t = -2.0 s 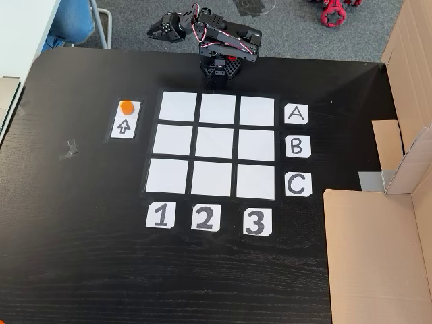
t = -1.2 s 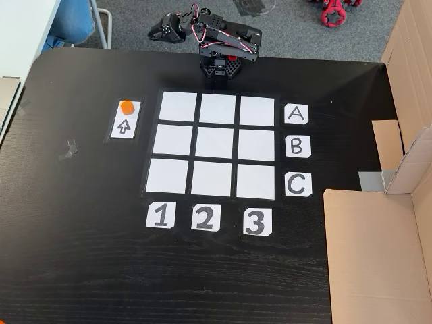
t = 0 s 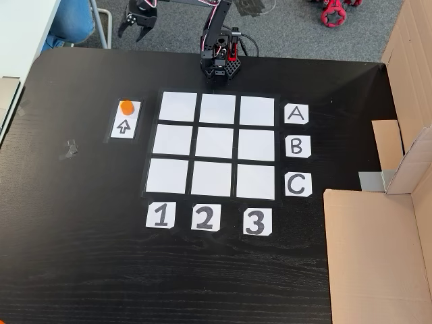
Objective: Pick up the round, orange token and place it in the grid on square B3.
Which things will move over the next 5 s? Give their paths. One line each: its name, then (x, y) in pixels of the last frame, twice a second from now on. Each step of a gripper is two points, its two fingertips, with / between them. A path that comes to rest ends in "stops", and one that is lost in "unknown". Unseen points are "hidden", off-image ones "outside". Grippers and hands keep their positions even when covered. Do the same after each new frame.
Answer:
round orange token: (127, 107) (127, 107) (127, 107) (127, 107) (127, 107) (127, 107) (127, 107) (127, 107) (126, 105) (130, 96) (180, 95)
gripper: (135, 40)/(124, 38) (131, 58)/(107, 55) (132, 70)/(101, 69) (130, 85)/(99, 86) (135, 96)/(105, 99) (135, 101)/(105, 105) (135, 106)/(106, 111) (135, 108)/(112, 113) (134, 108)/(126, 110) (136, 98)/(129, 100) (181, 100)/(177, 103)

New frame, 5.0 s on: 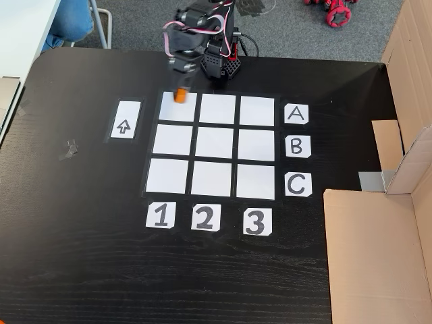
round orange token: (180, 95) (248, 90) (257, 113) (256, 130) (252, 135) (250, 140) stops
gripper: (181, 100)/(177, 103) (249, 95)/(250, 98) (256, 116)/(258, 121) (255, 131)/(256, 136) (252, 135)/(253, 140) (250, 134)/(250, 152) (249, 124)/(248, 137) (205, 99)/(198, 92) (141, 46)/(130, 33) (147, 33)/(147, 33) (147, 33)/(147, 33)

